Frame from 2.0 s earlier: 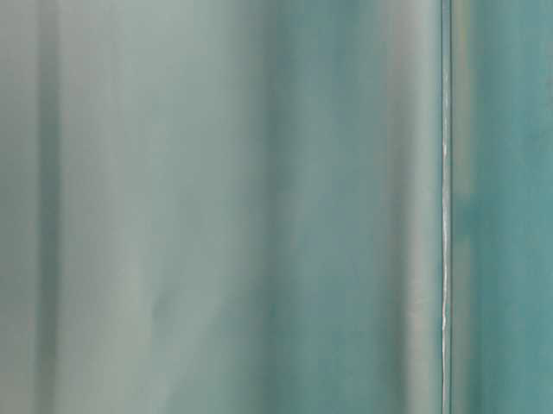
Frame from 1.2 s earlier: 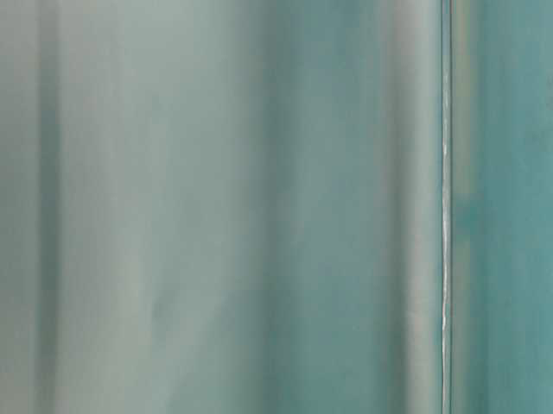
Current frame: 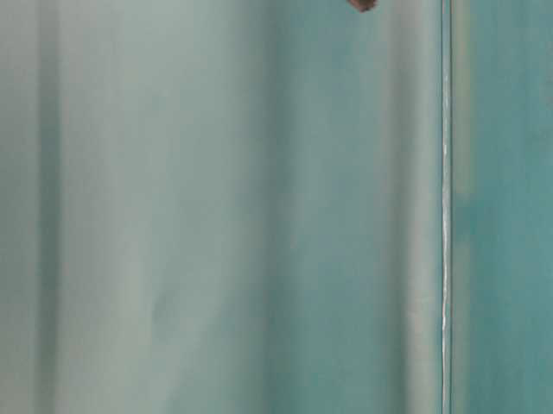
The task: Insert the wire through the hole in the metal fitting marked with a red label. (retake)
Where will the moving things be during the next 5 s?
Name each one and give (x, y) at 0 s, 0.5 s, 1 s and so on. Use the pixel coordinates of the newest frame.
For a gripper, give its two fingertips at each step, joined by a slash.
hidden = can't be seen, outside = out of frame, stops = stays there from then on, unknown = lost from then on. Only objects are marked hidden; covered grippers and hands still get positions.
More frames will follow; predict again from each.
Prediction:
thin white wire: hidden hidden hidden hidden hidden hidden hidden hidden hidden (472, 90) (447, 89)
right gripper: (366, 9)/(397, 0) (432, 43)/(460, 13) (492, 78)/(523, 53) (541, 93)/(551, 72) outside outside outside outside outside (469, 108)/(478, 100) (444, 101)/(454, 92)
left gripper: outside (416, 398)/(449, 412) (431, 397)/(466, 412) (481, 394)/(517, 412) (498, 379)/(536, 402) (508, 370)/(546, 397) (508, 370)/(546, 397) (499, 368)/(537, 395) (478, 362)/(515, 390) (447, 358)/(479, 386) (419, 371)/(438, 387)

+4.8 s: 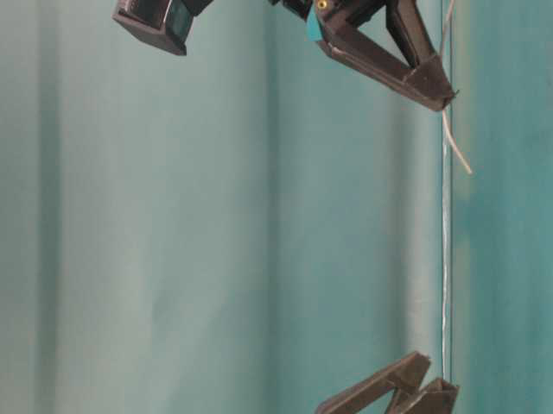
thin white wire: (444, 90) (450, 88) (508, 105) hidden hidden hidden hidden hidden hidden hidden hidden
right gripper: (442, 107)/(451, 98) (447, 94)/(457, 85) (505, 74)/(518, 62) outside outside outside outside outside outside outside outside
left gripper: (423, 356)/(450, 384) (414, 388)/(424, 391) (508, 393)/(520, 398) outside outside outside outside outside outside outside outside

